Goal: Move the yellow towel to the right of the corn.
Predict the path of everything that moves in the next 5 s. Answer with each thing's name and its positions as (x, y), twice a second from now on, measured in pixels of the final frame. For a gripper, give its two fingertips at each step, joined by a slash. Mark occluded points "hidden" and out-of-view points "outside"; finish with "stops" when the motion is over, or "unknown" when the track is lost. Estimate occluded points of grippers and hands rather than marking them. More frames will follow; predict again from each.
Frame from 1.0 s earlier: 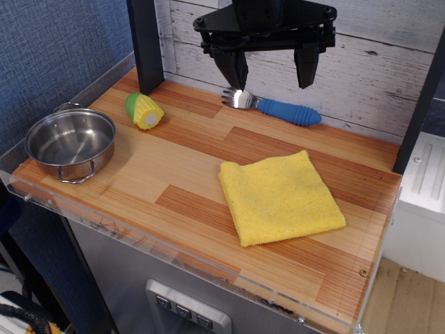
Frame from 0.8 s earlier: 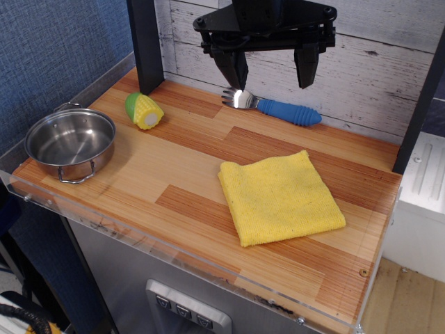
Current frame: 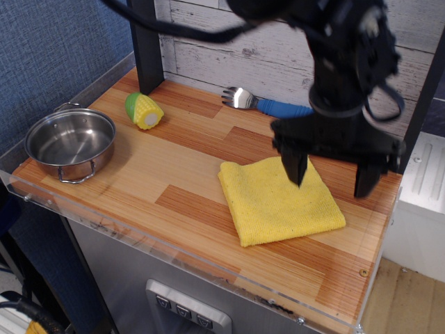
yellow towel: (280, 198) (280, 198) (280, 198) (284, 195) (288, 191) (283, 187) (264, 165) (237, 146) (202, 133) (187, 133) (183, 138)
yellow and green toy corn: (144, 111) (144, 111) (144, 111) (144, 111) (144, 111) (144, 111) (144, 111) (144, 111) (137, 110) (123, 108) (121, 108)
black robot gripper: (298, 185)/(359, 197) (277, 201)/(337, 214) (252, 196)/(308, 205) (256, 202)/(308, 210) (261, 200)/(311, 208) (257, 195)/(306, 203) (239, 173)/(286, 179) (214, 154)/(258, 158) (180, 143)/(223, 145) (165, 144)/(208, 143) (161, 148)/(205, 145)

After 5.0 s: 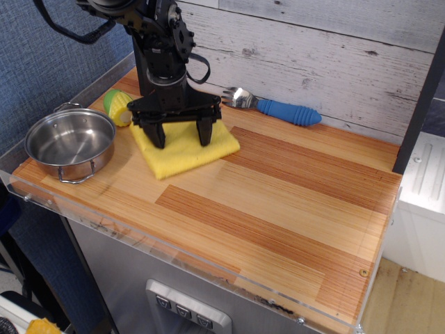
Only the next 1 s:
black robot gripper: (161, 148)/(205, 145) (153, 114)/(203, 110) (147, 68)/(202, 63)

